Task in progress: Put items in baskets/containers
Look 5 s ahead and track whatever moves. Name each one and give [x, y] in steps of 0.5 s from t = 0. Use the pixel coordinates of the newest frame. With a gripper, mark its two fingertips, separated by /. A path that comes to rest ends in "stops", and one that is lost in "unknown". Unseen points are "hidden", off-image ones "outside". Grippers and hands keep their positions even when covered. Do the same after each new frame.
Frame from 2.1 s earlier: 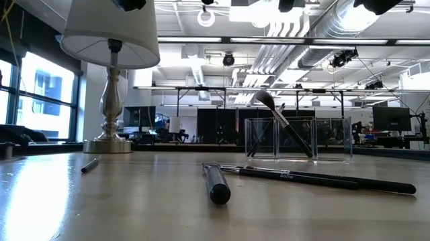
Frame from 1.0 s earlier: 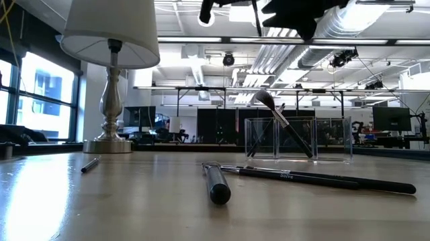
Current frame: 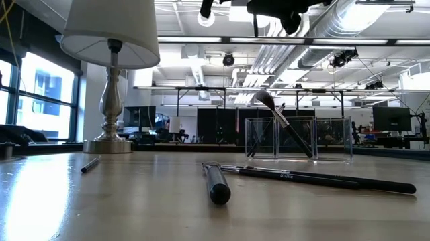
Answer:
thin black eyeshadow brush: [255, 11] [256, 16] [268, 35] [294, 54] [313, 72] [320, 105] [327, 132] stops
robot's left gripper: outside outside outside [190, 35]/[194, 29] [160, 63]/[163, 55] [160, 63]/[164, 56] [162, 61]/[166, 54] [165, 56]/[169, 48] [164, 57]/[167, 49] [158, 64]/[160, 56] [155, 65]/[156, 56]
robot's right gripper: [248, 7]/[248, 8] [249, 11]/[249, 12] [261, 46]/[262, 47] [293, 48]/[294, 49] [307, 76]/[308, 77] [317, 98]/[318, 99] [322, 108]/[323, 109] [315, 80]/[315, 80] [285, 30]/[285, 30] [298, 94]/[298, 94] [279, 120]/[282, 120]

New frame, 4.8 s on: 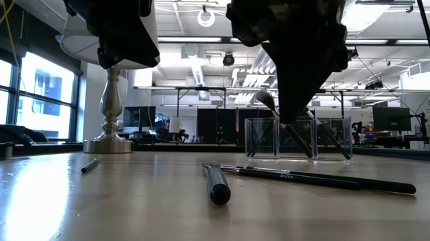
thick black makeup brush: [216, 182] [216, 182] [216, 182] [217, 182] [223, 182] [224, 182] [224, 182] [224, 182] [224, 182] [228, 182] [233, 183]
slim black brush with white logo: [286, 177] [286, 177] [286, 177] [284, 177] [277, 180] [275, 180] [275, 180] [275, 180] [275, 180] [279, 180] [284, 181]
robot's left gripper: [157, 64]/[158, 55] [153, 67]/[155, 59] [153, 67]/[155, 59] [154, 67]/[156, 59] [154, 67]/[156, 59] [154, 67]/[156, 59] [154, 67]/[156, 59] [154, 67]/[156, 59] [153, 68]/[155, 60] [150, 79]/[152, 73] [152, 93]/[154, 86]
robot's right gripper: [287, 121]/[287, 121] [266, 130]/[270, 131] [277, 164]/[281, 162] [277, 167]/[282, 166] [271, 166]/[276, 166] [275, 167]/[279, 165] [265, 151]/[270, 150] [257, 147]/[262, 148] [263, 169]/[268, 168] [266, 172]/[267, 172] [264, 168]/[264, 168]

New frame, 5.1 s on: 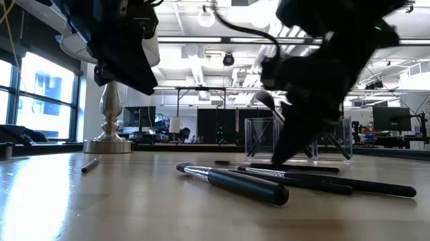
robot's left gripper: [153, 92]/[156, 86] [171, 78]/[175, 71] [173, 105]/[173, 103] [200, 131]/[198, 131] [217, 135]/[214, 136] [224, 162]/[219, 164] [228, 172]/[225, 174] [215, 181]/[215, 181] [213, 183]/[213, 183] [220, 176]/[220, 176] [225, 166]/[225, 166]
robot's right gripper: [274, 160]/[274, 160] [285, 133]/[285, 133] [299, 136]/[299, 136] [304, 139]/[304, 139] [297, 136]/[297, 136] [298, 137]/[298, 137] [302, 139]/[302, 139] [303, 139]/[303, 139] [290, 117]/[290, 117] [306, 138]/[306, 138] [314, 135]/[314, 135]

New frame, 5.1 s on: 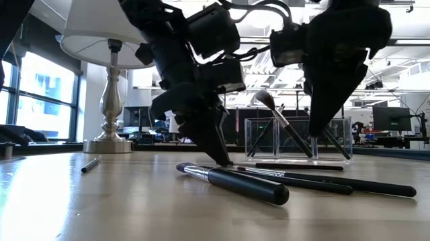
black spoolie brush: [281, 166] [281, 161] [281, 156] [279, 146] [281, 121] [279, 116] [280, 116] [283, 113] [285, 113] [299, 114] [326, 103]
robot's left gripper: [223, 167]/[223, 167] [216, 165]/[216, 165] [216, 163]/[216, 163] [222, 142]/[222, 142] [234, 109]/[234, 109] [228, 110]/[228, 110] [227, 109]/[227, 109] [228, 105]/[228, 105] [232, 102]/[232, 102] [233, 102]/[232, 96] [213, 55]/[212, 52]
robot's right gripper: [312, 134]/[312, 135] [390, 129]/[388, 132] [333, 84]/[333, 87] [299, 112]/[299, 116] [309, 128]/[307, 127] [292, 115]/[290, 114] [303, 120]/[299, 120] [305, 131]/[302, 130] [309, 133]/[308, 132] [325, 136]/[325, 135] [342, 123]/[342, 124]

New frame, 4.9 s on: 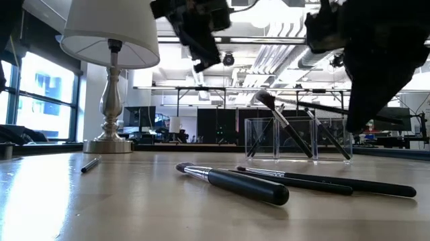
black spoolie brush: [333, 110] [298, 78] [301, 78] [304, 79] [315, 88] [314, 110] [313, 115] stops
robot's left gripper: [217, 61]/[216, 56] [194, 42]/[194, 42] [206, 32]/[206, 32] [208, 34]/[208, 34] [209, 36]/[209, 36] [210, 38]/[210, 38] [210, 38]/[210, 38] [210, 37]/[210, 37] [210, 37]/[210, 37] [209, 35]/[209, 35] [198, 55]/[198, 55]
robot's right gripper: [350, 130]/[350, 130] [290, 87]/[291, 89] [288, 65]/[288, 65] [290, 86]/[290, 86] [308, 98]/[309, 98] [312, 111]/[313, 112] [312, 112]/[313, 113] [311, 109]/[312, 109] [309, 90]/[309, 90] [288, 34]/[288, 34] [279, 50]/[279, 50]

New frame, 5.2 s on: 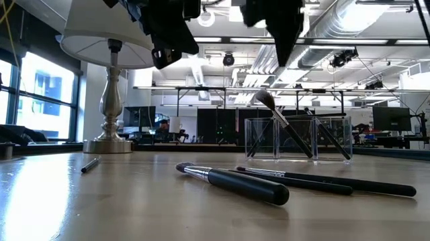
black spoolie brush: [311, 116] [311, 116] [311, 114] [309, 106] [308, 87] [311, 86] [319, 113] [325, 129] stops
robot's left gripper: [196, 53]/[196, 53] [195, 50]/[195, 50] [195, 50]/[195, 50] [195, 50]/[195, 50] [195, 48]/[195, 48] [197, 45]/[197, 44] [196, 45]/[196, 45] [203, 42]/[203, 42] [160, 51]/[160, 51] [99, 61]/[99, 61] [34, 84]/[34, 84]
robot's right gripper: [286, 67]/[286, 67] [300, 107]/[300, 107] [297, 123]/[297, 123] [295, 111]/[295, 111] [288, 59]/[288, 59] [303, 81]/[303, 82] [310, 95]/[311, 97] [308, 87]/[309, 88] [306, 24]/[306, 24] [283, 7]/[283, 7] [250, 10]/[250, 10]

